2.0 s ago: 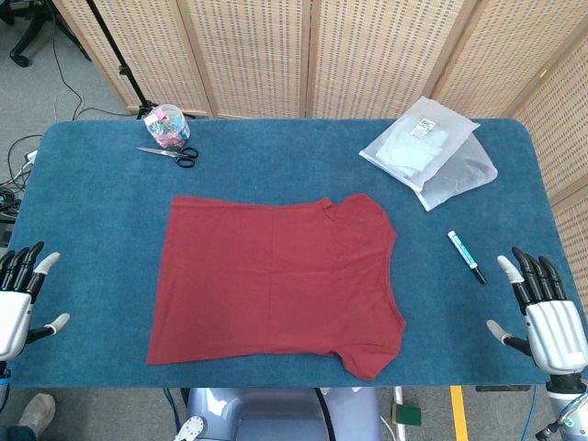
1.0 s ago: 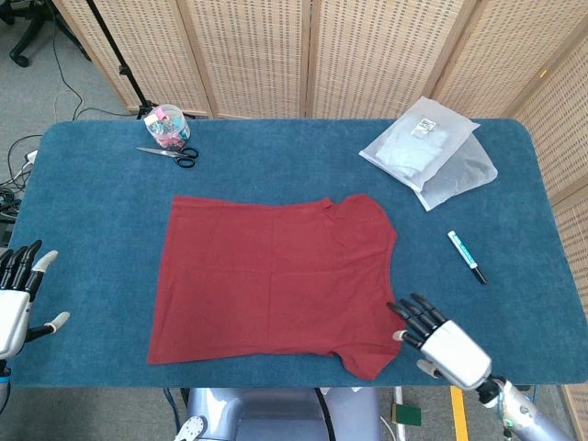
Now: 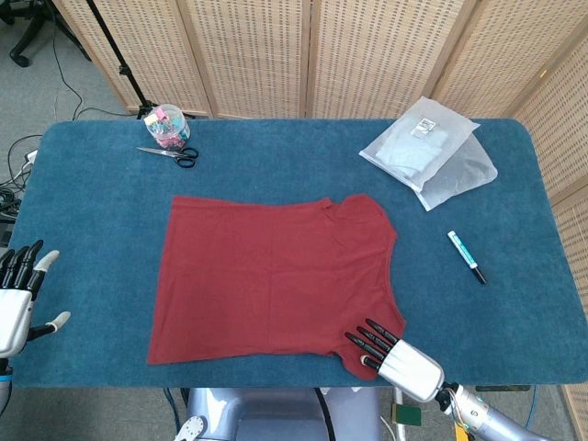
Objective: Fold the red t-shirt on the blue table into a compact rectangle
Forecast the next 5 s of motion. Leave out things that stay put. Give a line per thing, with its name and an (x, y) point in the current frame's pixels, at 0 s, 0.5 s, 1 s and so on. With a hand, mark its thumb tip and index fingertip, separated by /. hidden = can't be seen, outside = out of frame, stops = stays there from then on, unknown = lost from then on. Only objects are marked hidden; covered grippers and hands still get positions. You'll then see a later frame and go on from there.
left robot hand: (69, 313)/(58, 252) (69, 313)/(58, 252) (70, 313)/(60, 252) (91, 324)/(89, 271) (121, 351)/(125, 331) (143, 366)/(150, 348) (152, 365)/(158, 347) (156, 356)/(161, 347) (158, 351)/(162, 347) (156, 353)/(160, 349) (153, 364)/(157, 360)
right robot hand: (379, 374)/(363, 361) (367, 369)/(353, 359) (363, 366)/(353, 358) (362, 365)/(352, 359) (364, 367)/(355, 362) (365, 365)/(356, 359) (367, 362)/(358, 356) (367, 360)/(359, 354) (367, 360)/(359, 354) (367, 362)/(359, 356) (368, 375)/(360, 369)

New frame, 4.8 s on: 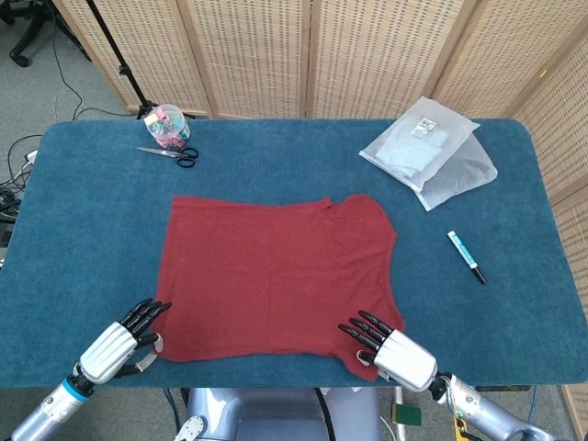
red t-shirt: (278, 281) (278, 297) (279, 325) (279, 342) (280, 339) (281, 329) (285, 311) (284, 302) stops
left robot hand: (155, 354)/(159, 350) (150, 378)/(154, 375) (140, 414)/(145, 409) (135, 432)/(140, 428) (140, 413)/(144, 409) (149, 378)/(153, 373) (164, 314)/(166, 308) (167, 279)/(170, 273) (169, 268)/(173, 259) (170, 264)/(175, 238) (169, 264)/(173, 229)
right robot hand: (367, 365)/(358, 358) (370, 392)/(361, 386) (382, 424)/(374, 419) (391, 438)/(382, 435) (395, 420)/(385, 415) (395, 387)/(385, 379) (388, 325)/(376, 316) (381, 290)/(371, 281) (382, 277)/(369, 252) (400, 279)/(385, 224) (431, 299)/(423, 235)

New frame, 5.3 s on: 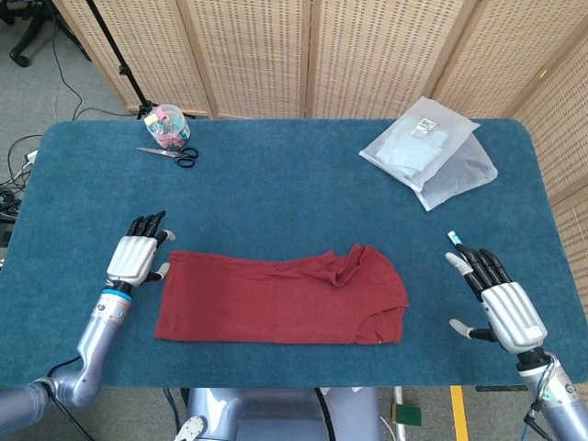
red t-shirt: (284, 299) (284, 299) (284, 299) (284, 299) (273, 294) (221, 279) (181, 268) (176, 264) (198, 265) (213, 265) (218, 265)
left robot hand: (168, 264)/(174, 238) (175, 266)/(181, 242) (177, 266)/(181, 250) (177, 264)/(178, 256) (163, 257)/(164, 249) (110, 240)/(111, 233) (78, 230)/(77, 223) (98, 232)/(98, 224) (158, 238)/(159, 228) (196, 232)/(197, 222) (219, 230)/(221, 220)

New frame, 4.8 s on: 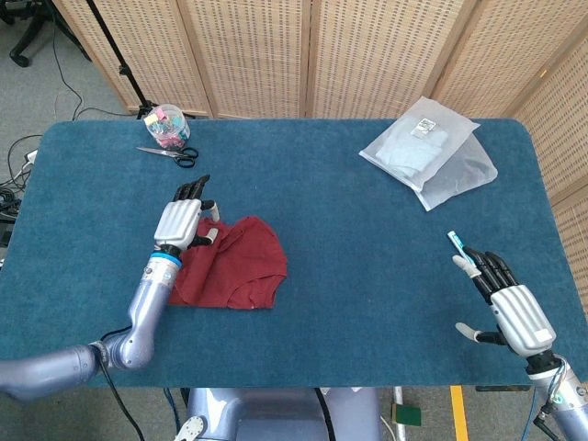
left robot hand: (215, 230)/(217, 220) (224, 230)/(226, 220) (243, 240)/(246, 199) (236, 247)/(242, 195) (195, 272)/(208, 238) (180, 291)/(195, 268) (186, 297)/(200, 280) (196, 297)/(207, 284) (203, 293)/(211, 286) (213, 291)/(220, 287) (234, 296)/(245, 294)

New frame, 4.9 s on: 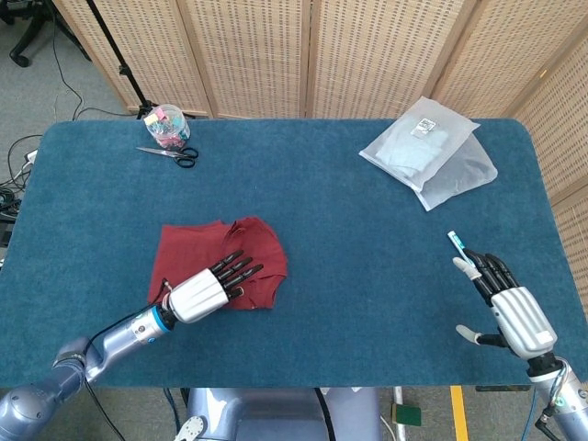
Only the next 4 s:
left robot hand: (231, 295)/(242, 293) (246, 301)/(256, 300) (258, 304)/(268, 306) (258, 291)/(282, 282) (248, 274)/(282, 245) (240, 272)/(267, 235) (250, 277)/(279, 240) (241, 265)/(263, 225) (149, 269)/(148, 215)
right robot hand: (457, 326)/(454, 259) (458, 326)/(455, 258) (458, 326)/(455, 258) (459, 327)/(455, 258) (459, 327)/(456, 258) (458, 327)/(454, 259) (459, 327)/(456, 258) (460, 327)/(457, 258) (466, 318)/(469, 250)

